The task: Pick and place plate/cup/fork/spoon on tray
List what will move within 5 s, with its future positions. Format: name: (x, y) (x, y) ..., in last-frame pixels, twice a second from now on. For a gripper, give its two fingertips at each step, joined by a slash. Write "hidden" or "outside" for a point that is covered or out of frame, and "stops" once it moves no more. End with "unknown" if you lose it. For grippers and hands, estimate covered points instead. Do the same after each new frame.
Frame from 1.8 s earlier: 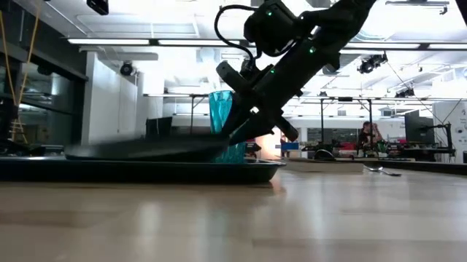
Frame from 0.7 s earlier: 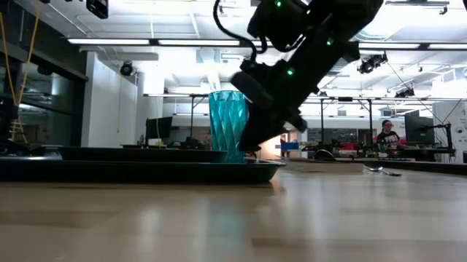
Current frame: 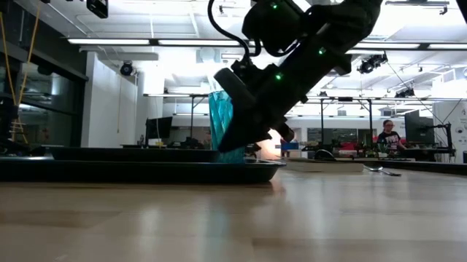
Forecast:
dark round plate: (135, 154) (128, 154) (123, 154) (121, 154) (115, 154) stops
right gripper: (218, 149)/(222, 151) (200, 138)/(203, 140) (185, 132)/(189, 134) (187, 145)/(191, 148) (180, 156)/(184, 159) (231, 143)/(234, 146) (317, 156)/(324, 156) (358, 146)/(366, 148) (355, 149)/(370, 153) (360, 157)/(377, 160) (366, 165)/(385, 167)

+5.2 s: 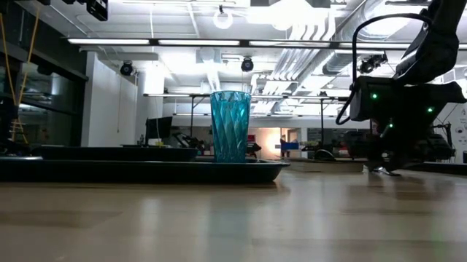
metal spoon: (382, 171) (386, 171) (390, 168) (385, 155) (383, 151) (367, 123) (319, 113) (282, 112) (271, 124) (269, 129) (264, 127)
right gripper: (369, 169)/(388, 170) (373, 170)/(383, 171) (375, 168)/(381, 168) (370, 154)/(375, 156) (368, 151)/(373, 152) (348, 127)/(352, 129) (295, 112)/(300, 115) (256, 111)/(262, 114) (245, 124)/(250, 127) stops

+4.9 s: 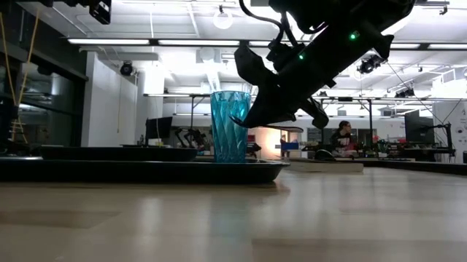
metal spoon: (266, 126) (259, 132) (252, 139) (246, 145) (243, 149) (244, 151) (247, 153) (246, 155) (246, 157) (250, 155) (253, 155)
right gripper: (243, 124)/(248, 127) (241, 130)/(245, 133) (238, 135)/(242, 139) (236, 140)/(240, 145) (233, 145)/(237, 150) (235, 147)/(239, 152) (240, 149)/(243, 154) (238, 152)/(242, 157) (234, 154)/(239, 159) (241, 152)/(245, 157) (247, 152)/(251, 157)

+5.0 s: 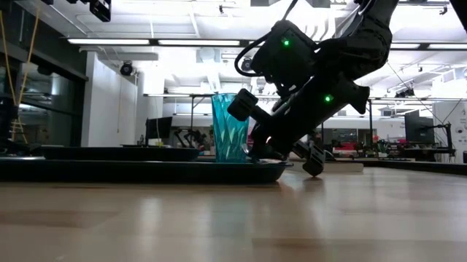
left gripper: outside outside outside outside outside (120, 3)/(120, 7) (122, 13)/(122, 18) (111, 14)/(111, 19) (115, 23)/(115, 27) outside outside
right gripper: (247, 152)/(251, 157) (247, 152)/(254, 159) (256, 152)/(268, 155) (291, 141)/(310, 141) (318, 140)/(340, 137) (336, 146)/(352, 142) (362, 147)/(368, 143) (348, 115)/(358, 125) (307, 69)/(316, 86) (302, 66)/(311, 83) (301, 66)/(312, 82)

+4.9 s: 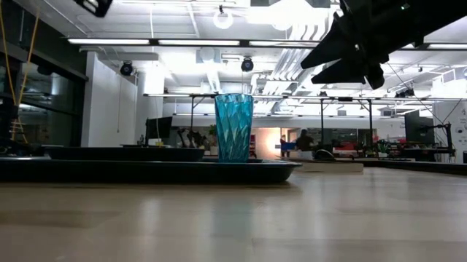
dark round plate: (125, 154) (125, 154) (125, 154) (125, 154) (125, 154) (125, 154) (125, 154) (131, 155) (144, 156) stops
fork with wooden handle: hidden hidden hidden hidden (40, 27) (85, 77) (96, 115) (109, 119) (114, 120) (91, 123) (73, 149)
left gripper: outside outside outside outside outside (88, 79)/(93, 77) (95, 119)/(101, 116) (110, 124)/(116, 121) (113, 126)/(118, 123) (93, 124)/(98, 122) (73, 153)/(79, 151)

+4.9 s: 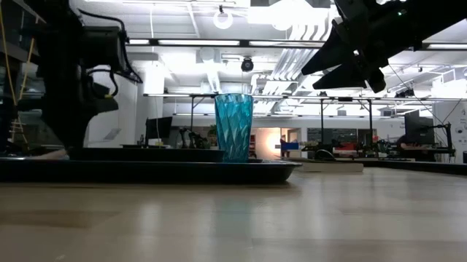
fork with wooden handle: (74, 148) (69, 153) (66, 156) hidden hidden hidden hidden hidden hidden hidden hidden
left gripper: (73, 152)/(79, 150) (72, 155)/(78, 154) (78, 150)/(86, 149) (116, 110)/(125, 109) (155, 5)/(159, 15) (137, 15)/(143, 25) (127, 28)/(128, 33) (124, 69)/(124, 73) (123, 72)/(123, 77) stops
right gripper: (301, 72)/(313, 87) (301, 72)/(313, 87) (301, 73)/(313, 88) (301, 72)/(314, 87) (301, 71)/(315, 84) (302, 70)/(317, 81) (302, 71)/(316, 83) (304, 75)/(315, 86) (324, 90)/(331, 98) (337, 92)/(341, 97) (349, 80)/(351, 86)

